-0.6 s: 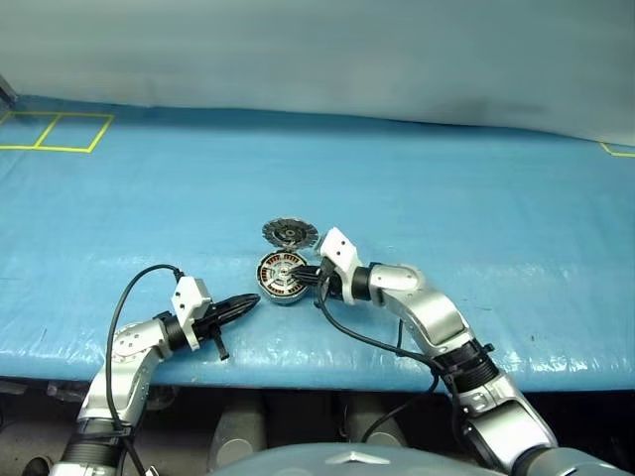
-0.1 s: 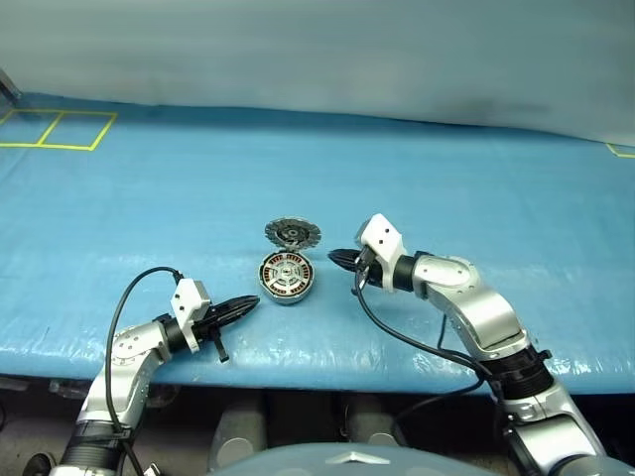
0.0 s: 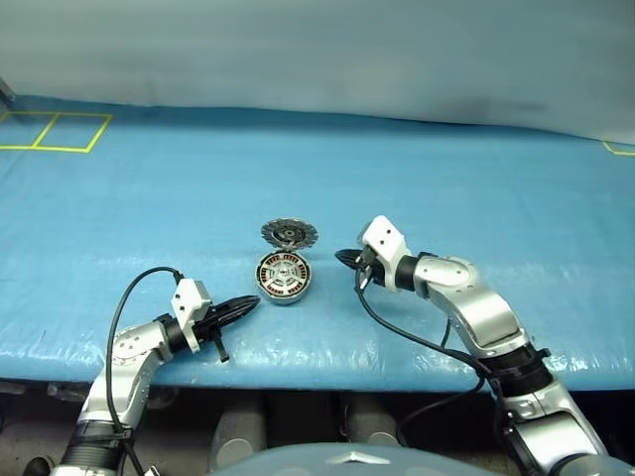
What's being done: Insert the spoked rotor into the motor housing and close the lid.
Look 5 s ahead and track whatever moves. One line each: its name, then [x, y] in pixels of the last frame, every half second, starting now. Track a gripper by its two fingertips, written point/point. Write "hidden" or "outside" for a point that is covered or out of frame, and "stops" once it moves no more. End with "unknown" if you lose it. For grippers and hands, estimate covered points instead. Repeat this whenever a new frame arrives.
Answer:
left gripper: [258, 297]/[260, 300] [257, 299]/[259, 302] [257, 300]/[259, 303] [256, 298]/[258, 301] [257, 297]/[259, 299] [256, 297]/[258, 300] [255, 297]/[257, 300] [259, 286]/[261, 289] [263, 274]/[265, 278] stops
right gripper: [334, 255]/[336, 253] [302, 265]/[304, 263] [275, 273]/[277, 270] [271, 275]/[280, 261] [269, 282]/[287, 252] [268, 283]/[285, 253] [265, 283]/[282, 254] [265, 284]/[282, 255] [265, 285]/[283, 257] [265, 283]/[286, 254] [270, 275]/[295, 249]

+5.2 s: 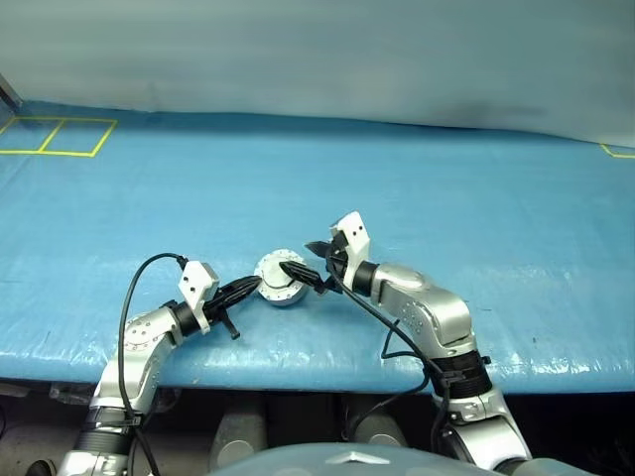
round metal motor housing with hinged lid: [282, 278] [282, 278] [278, 278] [276, 273] [290, 238] [281, 218] [260, 226] [256, 231] [215, 227] [164, 220] [148, 235]
left gripper: [260, 277]/[262, 280] [259, 277]/[261, 280] [256, 278]/[258, 281] [251, 270]/[253, 273] [253, 263]/[255, 266] [260, 241]/[262, 249] [263, 217]/[262, 238] [259, 214]/[258, 236] [214, 208]/[216, 229] [160, 199]/[165, 220] [124, 218]/[133, 234]
right gripper: [279, 263]/[305, 245] [290, 271]/[310, 267] [291, 273]/[303, 275] [293, 265]/[300, 273] [311, 226]/[315, 239] [306, 209]/[310, 220] [287, 216]/[292, 227] [283, 218]/[289, 230] [286, 212]/[292, 224] [290, 205]/[296, 217] [287, 206]/[293, 218]

